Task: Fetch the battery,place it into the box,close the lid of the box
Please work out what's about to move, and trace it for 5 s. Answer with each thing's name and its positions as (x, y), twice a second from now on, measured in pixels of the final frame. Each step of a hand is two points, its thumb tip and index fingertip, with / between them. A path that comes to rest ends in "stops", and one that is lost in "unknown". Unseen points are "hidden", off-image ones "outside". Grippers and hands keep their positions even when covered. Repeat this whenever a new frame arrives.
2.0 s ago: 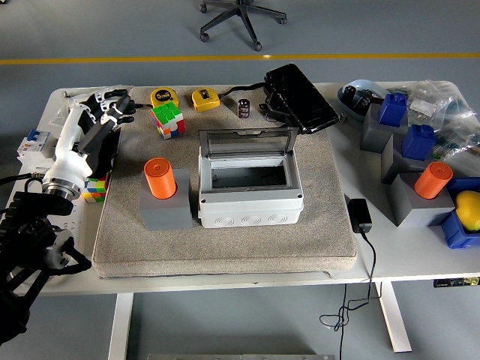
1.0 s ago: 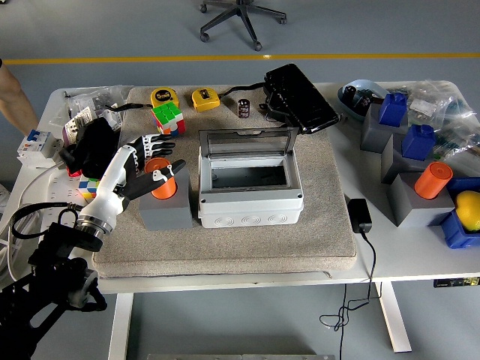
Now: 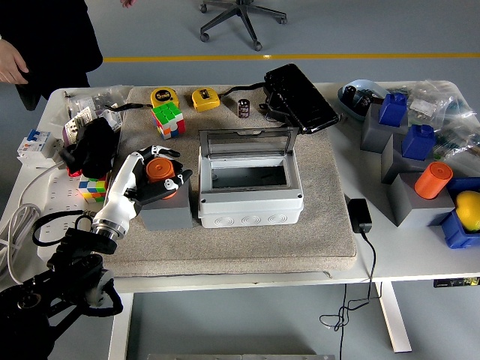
orange cylindrical battery: (162, 178) (163, 182) (173, 155) (221, 152) (248, 169) (251, 177) (235, 176) stops
black and white robot hand: (191, 173)/(179, 155) (190, 161)/(176, 165) (207, 146)/(193, 149) (253, 157)/(241, 148) (274, 183)/(270, 160) (289, 201)/(282, 160) (292, 200)/(285, 161) (315, 191)/(311, 157) (295, 169)/(289, 133) (239, 187)/(228, 160) (262, 192)/(251, 166)
human hand with bead bracelet on the left: (28, 72)/(27, 83) (47, 98)/(43, 106) (61, 82)/(57, 87) (93, 66)/(89, 69) (95, 61)/(91, 65) (94, 63)/(90, 67) stops
human hand with smartwatch on the right: (122, 2)/(127, 7) (144, 3)/(149, 8) (208, 57)/(219, 68) (213, 113)/(228, 128) (214, 130)/(230, 144) stops

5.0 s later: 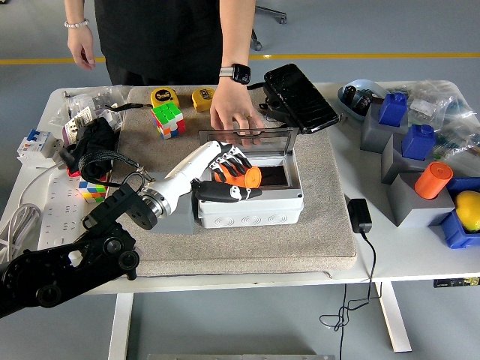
orange cylindrical battery: (239, 175) (256, 181) stops
tinted transparent box lid: (247, 142) (247, 142) (247, 142) (248, 143) (248, 148) (248, 155) (249, 165) (249, 171) stops
black and white robot hand: (262, 192)/(251, 166) (277, 138)/(264, 110) (246, 133)/(230, 101) (233, 146)/(218, 120) (237, 160)/(222, 135) (238, 168)/(222, 145) (239, 176)/(223, 152) (237, 168)/(223, 147) (172, 89)/(165, 82) (82, 69)/(88, 72) (39, 61)/(53, 71)
human hand with bead bracelet on the left: (94, 65)/(91, 70) (94, 65)/(91, 70) (96, 65)/(93, 70) (96, 66)/(93, 71) (97, 65)/(95, 71) (102, 64)/(100, 69) (108, 62)/(105, 67) (106, 55)/(102, 60) outside outside outside
human hand with smartwatch on the right: (215, 131)/(231, 146) (215, 131)/(230, 146) (212, 129)/(222, 148) (211, 128)/(221, 148) (211, 129)/(221, 148) (212, 130)/(220, 149) (212, 129)/(220, 149) (211, 128)/(221, 150) (70, 49)/(76, 67) outside outside

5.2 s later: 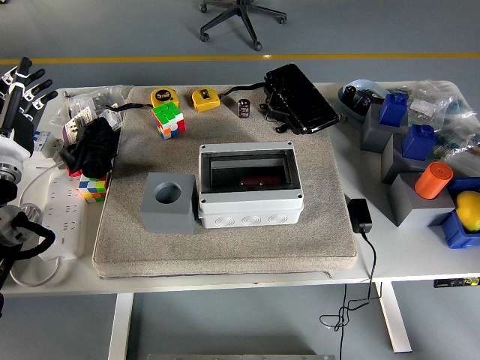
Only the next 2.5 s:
black and white robot hand: (26, 58)/(43, 71) (23, 57)/(40, 70) (23, 49)/(40, 61) (21, 53)/(38, 64) (33, 79)/(46, 90) (51, 74)/(64, 85)

